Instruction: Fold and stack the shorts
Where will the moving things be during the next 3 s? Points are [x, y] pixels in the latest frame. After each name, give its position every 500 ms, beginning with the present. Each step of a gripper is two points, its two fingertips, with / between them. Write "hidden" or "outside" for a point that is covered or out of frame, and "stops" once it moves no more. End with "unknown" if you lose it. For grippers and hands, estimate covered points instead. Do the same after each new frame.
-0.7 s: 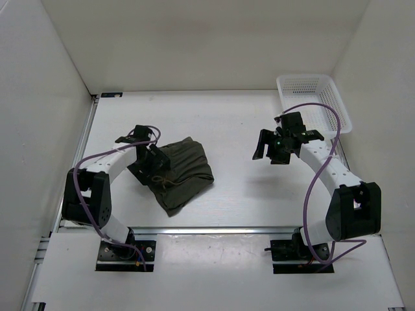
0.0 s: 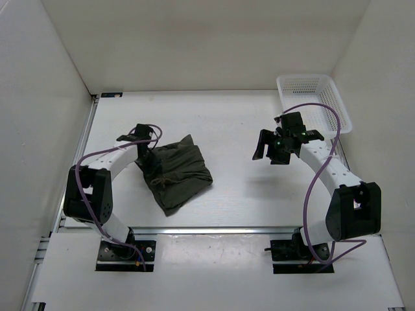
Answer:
olive green shorts: [178, 174] [175, 175] [176, 180] [176, 180] [182, 171] [195, 165] [203, 162]
robot's left gripper: [160, 175]/[161, 175] [165, 162]/[166, 161] [153, 197]/[170, 182] [152, 187]/[154, 186] [157, 176]/[157, 176] [164, 157]/[182, 150] [125, 130]/[147, 118]
robot's right gripper: [254, 158]/[270, 162] [254, 158]/[270, 162] [251, 159]/[268, 162] [198, 172]/[200, 171] [198, 179]/[198, 179] [217, 156]/[237, 157] [275, 147]/[300, 154]

